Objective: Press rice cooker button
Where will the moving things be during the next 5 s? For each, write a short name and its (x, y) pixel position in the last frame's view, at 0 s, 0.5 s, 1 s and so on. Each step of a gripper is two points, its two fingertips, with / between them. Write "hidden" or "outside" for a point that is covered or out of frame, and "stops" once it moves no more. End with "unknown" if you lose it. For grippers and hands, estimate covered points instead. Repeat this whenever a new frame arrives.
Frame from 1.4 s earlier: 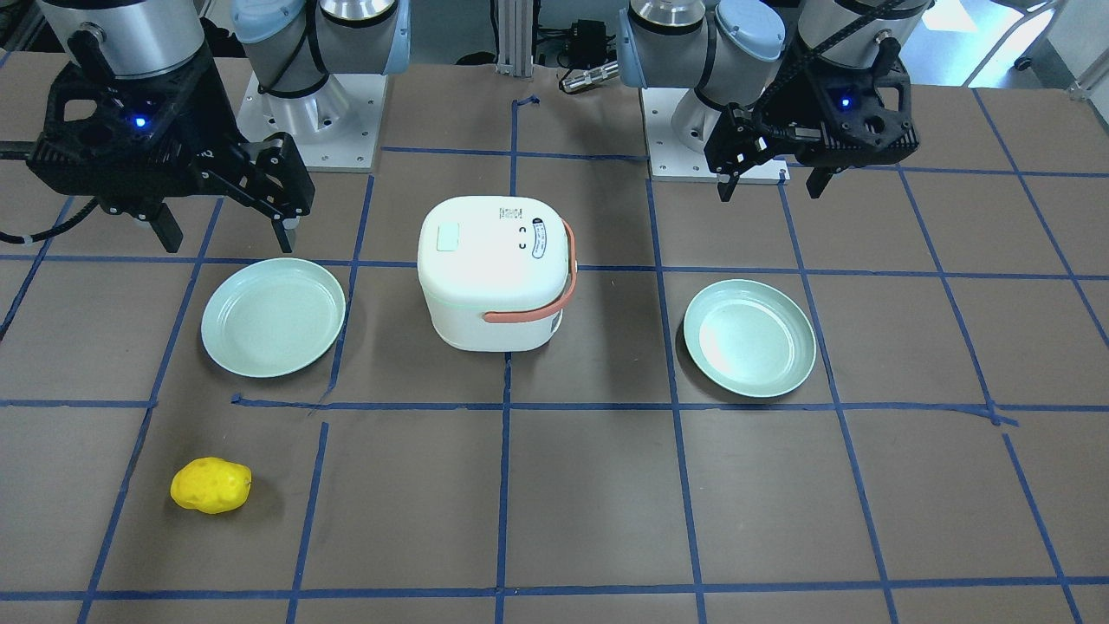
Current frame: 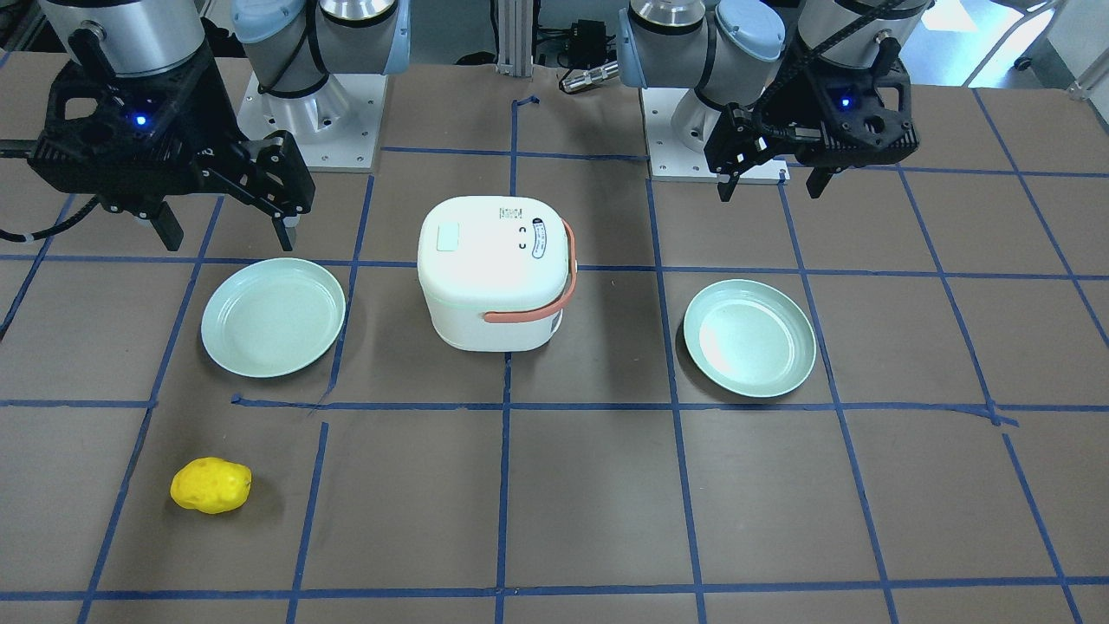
robot's right gripper: (285, 246)/(181, 243) (286, 249)/(196, 247) (338, 248)/(295, 250) (398, 237)/(398, 237) (425, 235)/(425, 235) (433, 244)/(433, 244) (438, 245)/(438, 245) (437, 246)/(436, 246) (447, 246)/(423, 248) (445, 245)/(423, 246) (436, 245)/(435, 245)

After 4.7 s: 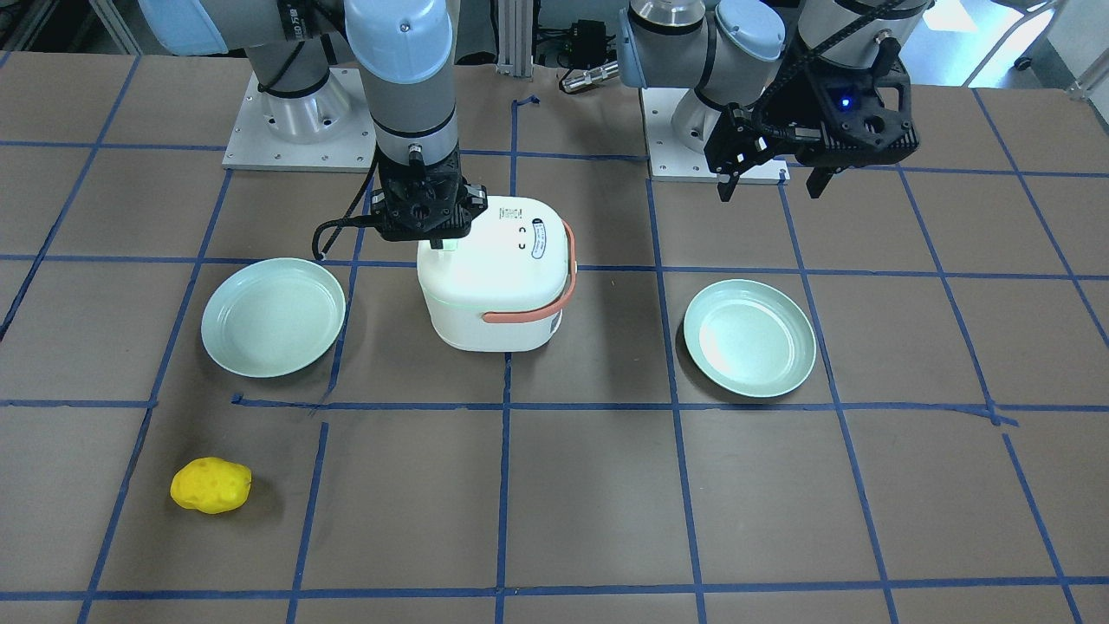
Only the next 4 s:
robot's right gripper: (438, 245)/(430, 245) (438, 245)/(438, 245) (446, 244)/(446, 244) (446, 243)/(445, 243) (444, 244)/(426, 245) (420, 241)/(342, 241) (321, 238)/(225, 242) (268, 239)/(168, 239) (265, 243)/(166, 238)

